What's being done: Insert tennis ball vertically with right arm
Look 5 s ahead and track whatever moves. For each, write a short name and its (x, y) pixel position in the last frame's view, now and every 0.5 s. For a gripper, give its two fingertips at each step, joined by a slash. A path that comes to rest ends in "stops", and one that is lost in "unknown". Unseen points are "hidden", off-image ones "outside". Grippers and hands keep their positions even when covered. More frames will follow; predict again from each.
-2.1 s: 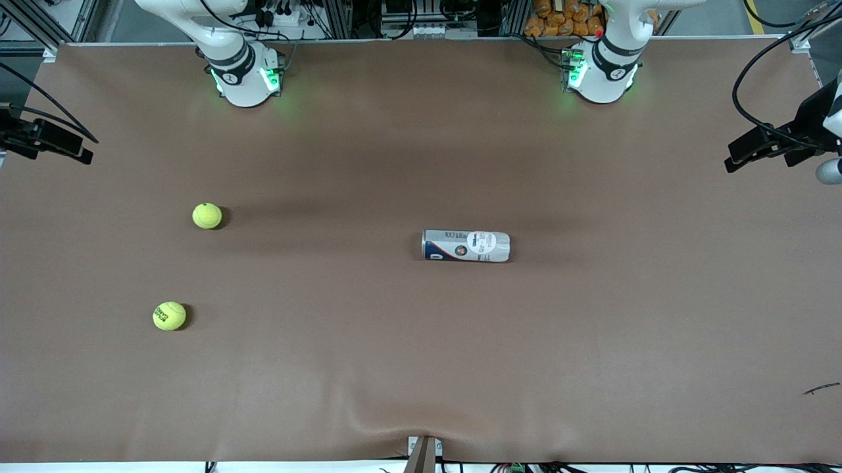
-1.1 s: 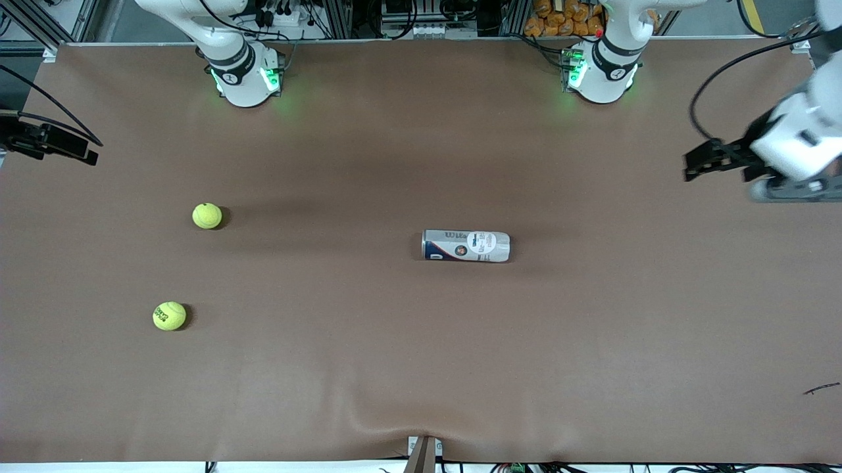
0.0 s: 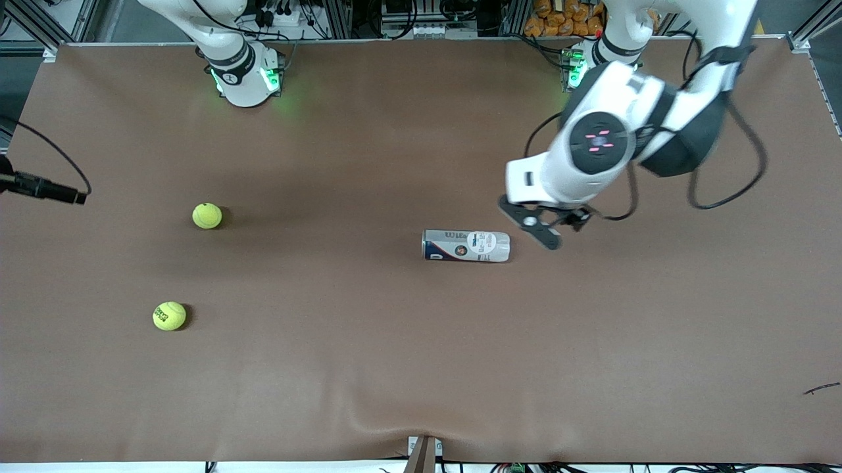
tennis ball can: (466, 246) (466, 246) (466, 246) (466, 246) (466, 246) (466, 246) (466, 246) (466, 247) (468, 250) (467, 257) (452, 265)
robot's left gripper: (526, 191)/(560, 220) (509, 217)/(521, 256) (475, 215)/(478, 251) (477, 219)/(477, 254) (470, 220)/(470, 253) (470, 226)/(468, 258) (473, 230)/(472, 260) (473, 236)/(472, 256) (475, 242)/(472, 263) (474, 248)/(471, 272) (461, 260)/(459, 285)
robot's right gripper: (39, 190)/(82, 201) (45, 225)/(86, 237) (62, 229)/(102, 240) (103, 225)/(142, 232) (131, 209)/(167, 216) (146, 211)/(181, 217) (144, 211)/(179, 217) (147, 209)/(182, 215) (162, 211)/(194, 219) (174, 214)/(204, 222) (184, 214)/(214, 222)

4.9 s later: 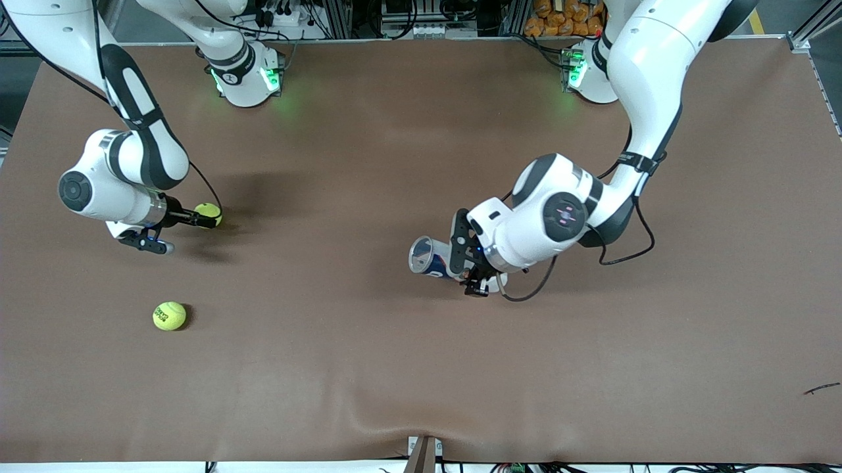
tennis ball can: (457, 265) (434, 265) (404, 253) (368, 232) (367, 227) stops
yellow tennis ball: (207, 215) (206, 215) (195, 212) (175, 208) (199, 209) (265, 208) (328, 206) (350, 207) (355, 210) (361, 217) (366, 226)
robot's left gripper: (465, 259)/(462, 284) (438, 260)/(435, 286) (401, 252)/(398, 278) (355, 224)/(355, 249) (363, 224)/(365, 247) (363, 222)/(365, 246) stops
robot's right gripper: (183, 215)/(212, 222) (189, 213)/(216, 220) (191, 213)/(212, 219) (146, 208)/(170, 213) (170, 213)/(197, 220) (256, 209)/(282, 220) (323, 200)/(348, 214) (351, 200)/(375, 214) (347, 198)/(372, 214) (330, 195)/(363, 216) (210, 246)/(244, 270)

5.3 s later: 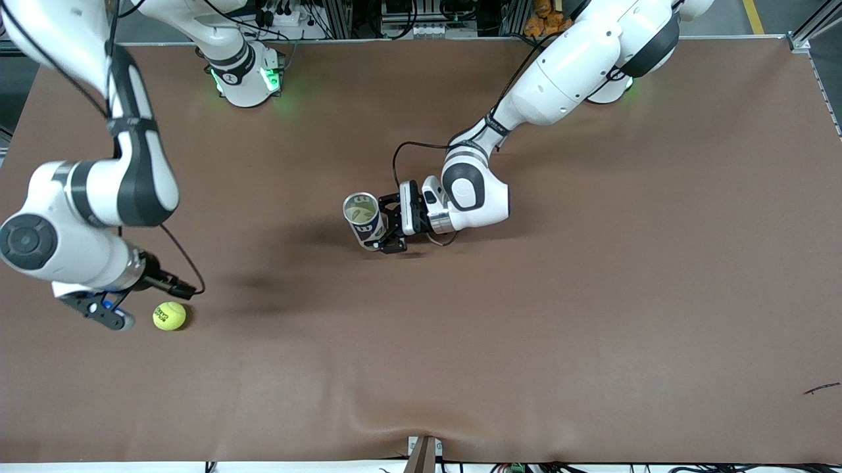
yellow tennis ball: (170, 315) (170, 315) (171, 315) (169, 317) (197, 301) (241, 271) (314, 226) (353, 207) (359, 210) (362, 214) (363, 217)
robot's right gripper: (154, 271)/(189, 290) (133, 308)/(168, 319) (156, 312)/(188, 323) (160, 312)/(186, 321) (171, 310)/(193, 320) (233, 262)/(257, 273) (315, 213)/(338, 228) (346, 193)/(367, 211) (347, 190)/(373, 211) (344, 187)/(374, 214) (309, 196)/(341, 222)

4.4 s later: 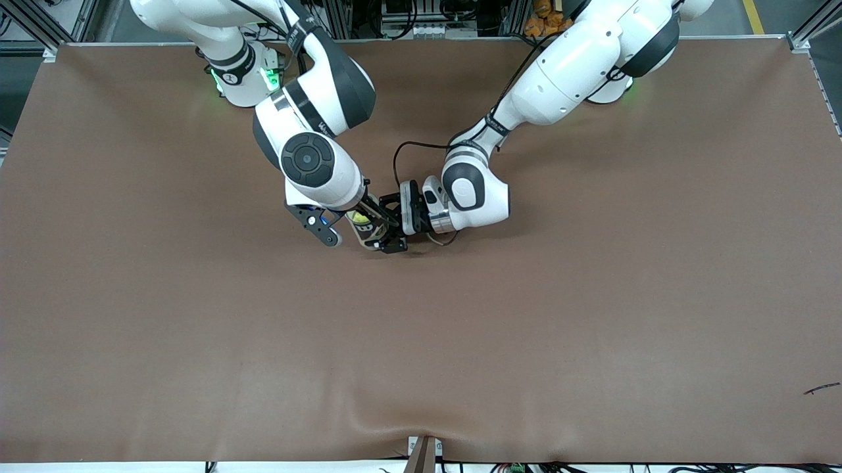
robot's left gripper: (363, 215)/(364, 244) (368, 215)/(370, 248) (377, 214)/(380, 247) (396, 209)/(399, 243) (416, 216)/(420, 250) (454, 226)/(453, 261) (507, 229)/(502, 265) (554, 218)/(552, 257) (589, 216)/(598, 254) (606, 218)/(633, 246) (602, 221)/(642, 234)
robot's right gripper: (345, 187)/(374, 214) (314, 194)/(346, 220) (238, 214)/(276, 234) (176, 211)/(216, 226) (127, 203)/(167, 212) (87, 187)/(127, 190) (82, 177)/(124, 177) (49, 161)/(96, 167) (39, 164)/(92, 163) stops

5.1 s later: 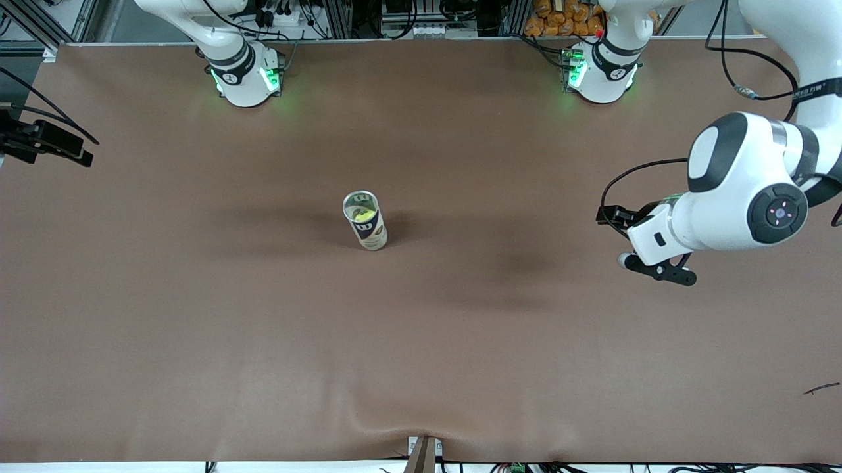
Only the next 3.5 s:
robot's left gripper: (602, 221)/(642, 232) (620, 216)/(666, 223) (636, 185)/(688, 188) (658, 184)/(712, 185) (682, 186)/(738, 185) (693, 172)/(751, 170) (710, 166)/(767, 161) (714, 167)/(771, 162)

